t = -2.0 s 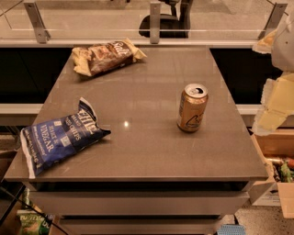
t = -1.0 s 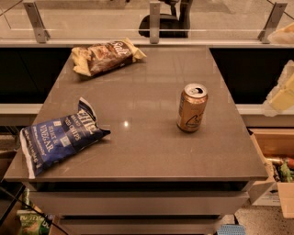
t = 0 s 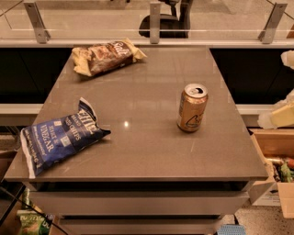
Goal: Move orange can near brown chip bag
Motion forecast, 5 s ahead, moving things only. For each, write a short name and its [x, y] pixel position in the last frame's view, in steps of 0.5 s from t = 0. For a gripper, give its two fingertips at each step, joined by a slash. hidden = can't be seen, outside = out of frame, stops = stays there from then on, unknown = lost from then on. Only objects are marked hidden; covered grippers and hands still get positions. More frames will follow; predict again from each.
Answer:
orange soda can: [192, 108] [192, 108] [192, 108] [192, 108] [192, 108] [192, 108] [192, 108] [192, 108] [191, 108] [190, 108] [186, 100]
robot gripper: [261, 121]/[283, 57] [246, 123]/[273, 64] [232, 120]/[261, 67] [220, 122]/[249, 73] [206, 123]/[233, 77] [191, 125]/[215, 79] [179, 123]/[199, 78] [175, 115]/[191, 82] [174, 107]/[183, 85] [175, 105]/[181, 87] [171, 96]/[177, 79]

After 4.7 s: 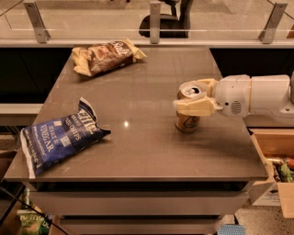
orange soda can: [189, 108] [184, 96] [176, 80] [166, 63] [156, 47] [155, 39] [154, 32] [157, 35] [156, 40] [155, 46] [153, 51]
robot gripper: [175, 105]/[181, 87] [169, 92]/[175, 76] [161, 75]/[167, 60] [151, 57]/[158, 43] [141, 40]/[148, 27] [140, 33]/[147, 20] [140, 26]/[147, 14] [143, 29]/[150, 18] [143, 34]/[150, 24] [142, 40]/[148, 30] [140, 46]/[146, 35]

